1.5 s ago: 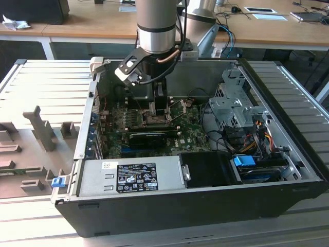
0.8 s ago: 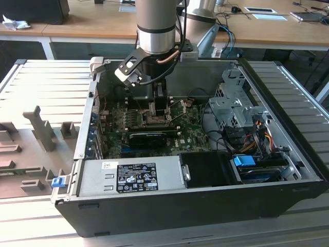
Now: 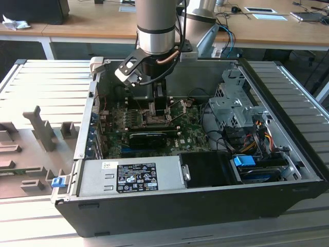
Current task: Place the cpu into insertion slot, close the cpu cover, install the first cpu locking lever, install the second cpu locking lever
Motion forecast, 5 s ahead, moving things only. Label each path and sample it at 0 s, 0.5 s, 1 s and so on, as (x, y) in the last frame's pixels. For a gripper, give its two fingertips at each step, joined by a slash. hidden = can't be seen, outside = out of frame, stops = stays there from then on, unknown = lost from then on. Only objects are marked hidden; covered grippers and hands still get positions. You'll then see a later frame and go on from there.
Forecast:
silver square CPU: (159, 109) (159, 109) (159, 109) (158, 110) (158, 110) (158, 111) (158, 112) (157, 113) stops
gripper: (162, 120)/(160, 108) (162, 120)/(160, 109) (162, 120)/(160, 109) (162, 120)/(160, 109) (162, 121)/(160, 110) (161, 121)/(159, 110) (161, 122)/(159, 111) (160, 123)/(158, 112) (159, 123)/(157, 113) stops

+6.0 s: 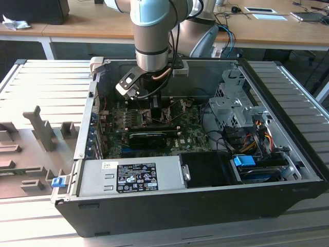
gripper: (158, 127)/(156, 116) (158, 127)/(156, 116) (158, 128)/(156, 115) (158, 127)/(156, 114) (158, 125)/(156, 113) (158, 124)/(156, 112) (158, 120)/(157, 115) (157, 117)/(157, 117) stops

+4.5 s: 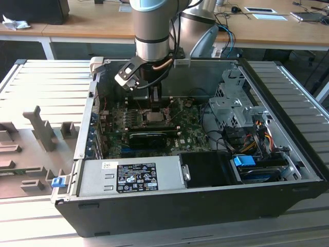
gripper: (157, 116)/(157, 116) (157, 115)/(157, 115) (158, 115)/(158, 115) (159, 115)/(159, 115) (159, 115)/(159, 115) (159, 114)/(159, 114) (160, 114)/(160, 114) (161, 114)/(161, 114) (161, 111)/(161, 111) stops

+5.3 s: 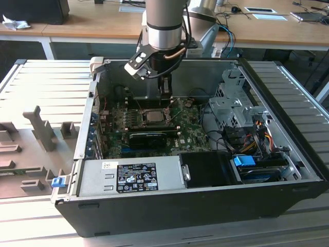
gripper: (165, 109)/(165, 108) (168, 108)/(168, 108) (168, 107)/(168, 107) (171, 106)/(171, 106) (175, 102)/(175, 102) (180, 102)/(180, 102) (186, 102)/(186, 101) (190, 102)/(190, 102) (190, 103)/(190, 103) (190, 105)/(190, 105) (190, 107)/(190, 107)

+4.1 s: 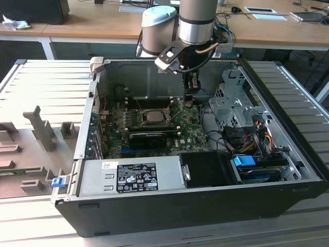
gripper: (190, 104)/(190, 103) (190, 105)/(190, 105) (190, 108)/(190, 108) (188, 108)/(188, 108) (185, 108)/(185, 108) (184, 108)/(184, 108) (183, 108)/(183, 108) stops

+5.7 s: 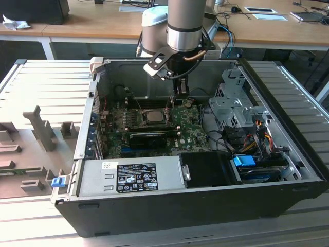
metal CPU cover frame: (169, 107) (166, 109) (163, 111) (160, 113) (157, 115) stops
gripper: (180, 108)/(180, 108) (179, 108)/(179, 108) (178, 108)/(178, 108) (177, 109)/(177, 108) (176, 109)/(176, 109) (174, 109)/(174, 109) (168, 111)/(168, 111) (163, 114)/(163, 114) (162, 115)/(162, 115) (159, 116)/(159, 115) (157, 116)/(157, 116)

